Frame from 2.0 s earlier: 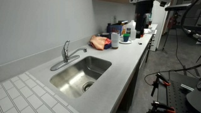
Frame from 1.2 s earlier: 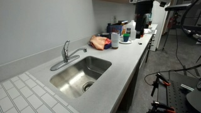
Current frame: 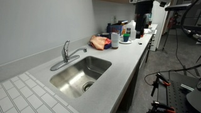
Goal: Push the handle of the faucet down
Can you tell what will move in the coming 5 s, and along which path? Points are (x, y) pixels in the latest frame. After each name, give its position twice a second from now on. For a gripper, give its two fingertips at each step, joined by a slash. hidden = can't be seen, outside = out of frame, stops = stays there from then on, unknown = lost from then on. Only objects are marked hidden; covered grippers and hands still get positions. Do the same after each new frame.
gripper: (141, 35)/(138, 38) (141, 35)/(138, 38) (140, 35)/(138, 38) (133, 32)/(130, 34) (115, 29)/(110, 31) (95, 26)/(88, 27) (88, 27)/(79, 28) (87, 28)/(79, 30) (82, 31)/(73, 32) (76, 31)/(66, 33) (70, 34)/(60, 35)

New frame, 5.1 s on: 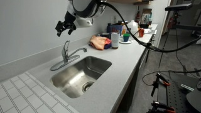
gripper: (69, 34)/(59, 36) (64, 38)/(54, 40) (63, 43)/(53, 45) (65, 45)/(54, 48) (66, 48)/(56, 50) (67, 51)/(56, 54) (67, 52)/(57, 56) (68, 52)/(58, 56) (69, 50)/(59, 55) (66, 47)/(56, 52) (66, 44)/(55, 48)

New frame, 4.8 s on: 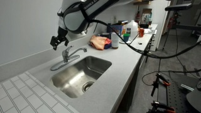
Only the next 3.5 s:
gripper: (65, 45)/(55, 49) (68, 43)/(58, 47) (75, 45)/(66, 48) (79, 44)/(70, 48) (81, 42)/(72, 45) (83, 41)/(74, 45) stops

